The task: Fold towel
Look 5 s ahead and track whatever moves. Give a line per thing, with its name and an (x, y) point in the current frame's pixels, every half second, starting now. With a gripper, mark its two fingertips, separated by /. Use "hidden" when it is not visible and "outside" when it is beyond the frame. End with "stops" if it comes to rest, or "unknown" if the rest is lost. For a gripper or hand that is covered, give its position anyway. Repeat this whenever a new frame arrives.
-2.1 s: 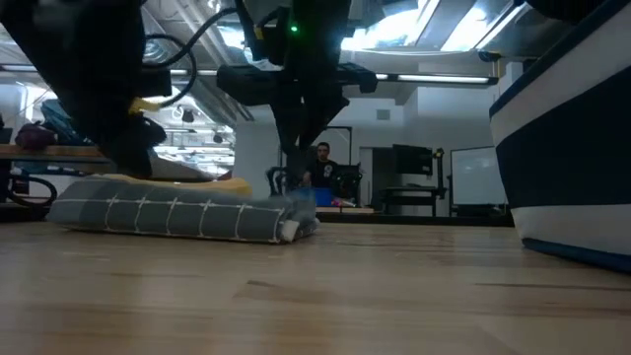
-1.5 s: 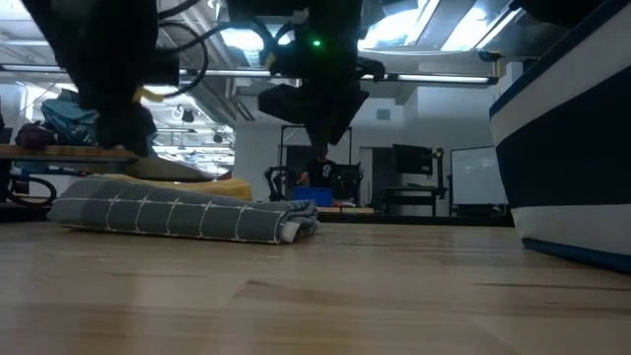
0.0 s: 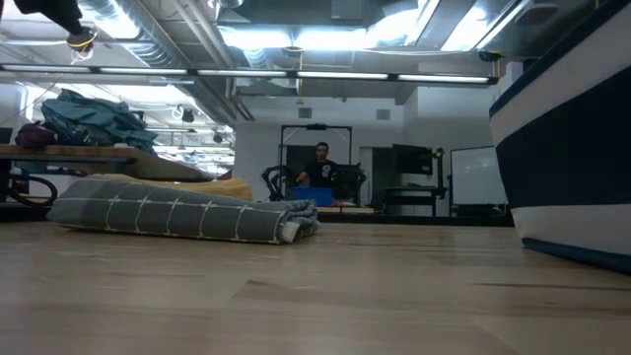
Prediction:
grey checked towel: (183, 212) (183, 212) (183, 212) (183, 212) (183, 212) (183, 213) (183, 213) (184, 217) (173, 222) (144, 222) (144, 222)
robot's left gripper: (82, 33)/(79, 20) (90, 41)/(91, 29) (84, 65)/(86, 52) (72, 114)/(82, 102) (71, 144)/(85, 135) (34, 149)/(52, 138) (32, 195)/(55, 190) (62, 209)/(84, 208) (87, 208)/(104, 210) (100, 180)/(117, 177) (93, 177)/(114, 171)
robot's right gripper: (377, 6)/(379, 10) outside (411, 27)/(418, 43) (324, 108)/(336, 123) (288, 157)/(305, 168) (292, 186)/(309, 194) (288, 208)/(306, 217) (279, 211)/(299, 222) (244, 185)/(270, 206) (231, 154)/(254, 175) (250, 178)/(270, 193)

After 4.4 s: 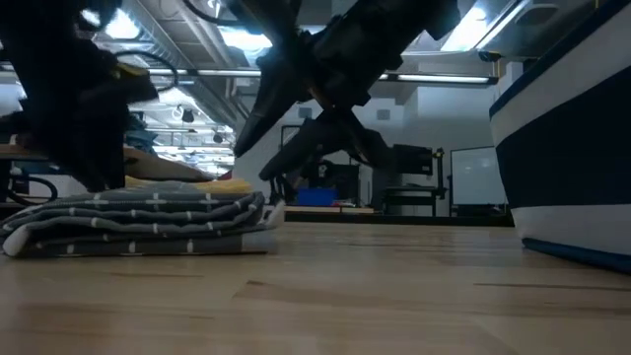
grey checked towel: (144, 222) (144, 222) (144, 222) (144, 218) (143, 214) (143, 204) (143, 190) (145, 177) (150, 166) (156, 155) (161, 157)
robot's left gripper: (101, 190)/(117, 189) (92, 177)/(113, 171) (96, 179)/(118, 173) (104, 208)/(129, 204) (115, 241)/(141, 238) (139, 228)/(141, 228) (143, 184)/(143, 184) (166, 145)/(166, 145) (161, 136)/(161, 136) (151, 133)/(151, 133) (169, 136)/(169, 136)
robot's right gripper: (229, 159)/(253, 180) (250, 176)/(270, 191) (250, 186)/(270, 201) (233, 221)/(255, 238) (223, 219)/(244, 237) (230, 224)/(236, 229) (195, 177)/(197, 178) (195, 133)/(196, 135) (195, 120)/(196, 122) (188, 116)/(189, 118) (195, 127)/(196, 129)

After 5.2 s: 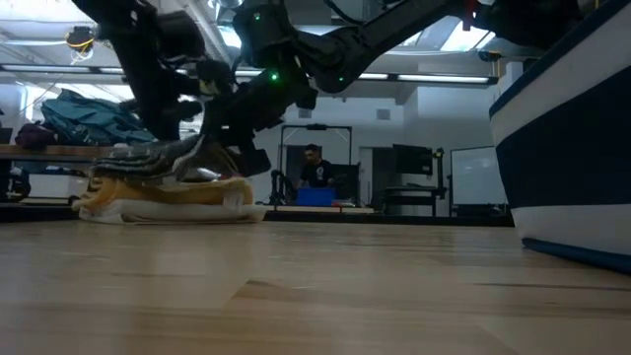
grey checked towel: (163, 161) (175, 169) (179, 178) (179, 178) (178, 180) (178, 181) (178, 181) (178, 181) (178, 181) (190, 178) (204, 174)
white towel: (172, 212) (172, 212) (172, 212) (172, 212) (172, 212) (170, 212) (170, 212) (170, 212) (170, 212) (177, 214) (187, 217)
robot's left gripper: (174, 149)/(174, 149) (186, 172)/(187, 172) (181, 171)/(183, 172) (173, 170)/(180, 173) (159, 177)/(166, 178) (158, 178)/(164, 179) (164, 164)/(171, 164) (161, 166)/(167, 166) (150, 178)/(150, 178) (128, 214)/(128, 214) (138, 224)/(138, 224)
robot's right gripper: (201, 136)/(201, 138) (210, 146)/(211, 148) (205, 145)/(212, 162) (197, 136)/(207, 155) (183, 141)/(197, 160) (168, 91)/(187, 110) (177, 84)/(197, 101) (165, 61)/(184, 81) outside/(242, 11) (274, 5)/(289, 15) (306, 76)/(321, 82)

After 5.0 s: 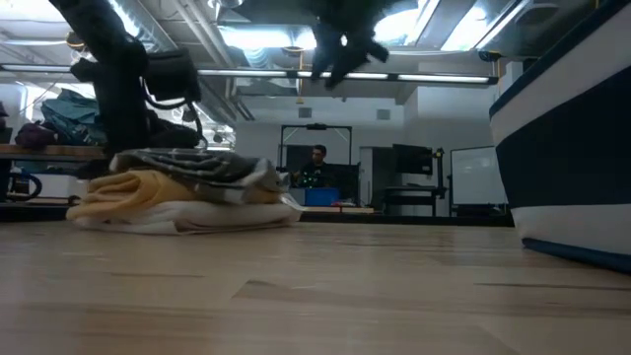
grey checked towel: (205, 174) (229, 168) (236, 169) (237, 170) (237, 171) (236, 180) (226, 180) (236, 177) (247, 173) (270, 108) (291, 54)
yellow towel: (166, 194) (164, 193) (169, 192) (170, 192) (170, 192) (169, 192) (162, 190) (169, 180) (176, 170) (197, 104) (215, 47)
white towel: (187, 217) (186, 221) (196, 222) (197, 222) (197, 222) (197, 223) (197, 221) (193, 218) (190, 214) (206, 161) (244, 109)
robot's left gripper: (139, 225)/(139, 225) (136, 222)/(137, 222) (152, 162)/(152, 162) (143, 159)/(150, 152) (161, 182)/(180, 167) (169, 216)/(191, 204) (182, 234)/(205, 223) (184, 235)/(197, 228) (195, 200)/(197, 198) (207, 150)/(210, 146) (228, 90)/(230, 85)
robot's right gripper: (308, 81)/(323, 87) (339, 134)/(353, 141) (326, 143)/(341, 157) (314, 145)/(334, 163) (283, 171)/(307, 190) (277, 202)/(302, 219) (251, 219)/(275, 239) (248, 223)/(260, 234) (246, 212)/(249, 215) (255, 157)/(257, 159) (279, 112)/(281, 113)

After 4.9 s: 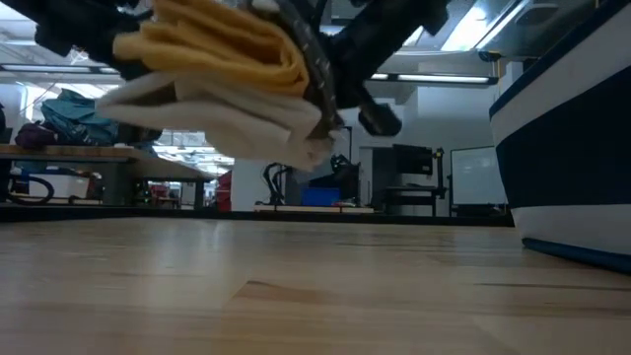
white towel: (222, 118) (305, 82) (389, 46) (470, 23) (536, 24) (572, 30) hidden hidden hidden hidden hidden
navy and white striped basket: (570, 153) (570, 153) (570, 153) (570, 153) (570, 153) (570, 153) (573, 146) (573, 122) (574, 112) (562, 121) (508, 141)
robot's left gripper: (220, 107)/(222, 102) (267, 65)/(269, 59) outside outside outside outside outside outside outside (625, 90)/outside (502, 83)/(522, 68)
robot's right gripper: (275, 127)/(277, 129) (314, 99)/(316, 101) (394, 39)/(396, 41) outside outside outside outside outside outside outside outside

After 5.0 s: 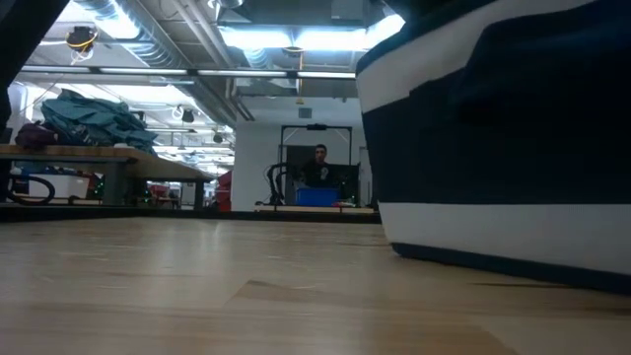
navy and white striped basket: (508, 141) (504, 143) (499, 148) (499, 151) stops
robot's left gripper: (502, 83)/(522, 68) (481, 53)/(497, 40) (397, 97)/(406, 95) (392, 100)/(400, 98) (400, 83)/(409, 80) (399, 47)/(406, 42) (387, 15)/(393, 10) outside outside outside (137, 16)/(134, 8)
robot's right gripper: outside (618, 107)/outside (512, 177)/(547, 193) (498, 152)/(528, 170) (472, 150)/(500, 164) (494, 56)/(519, 71) outside outside outside outside outside/(535, 18)

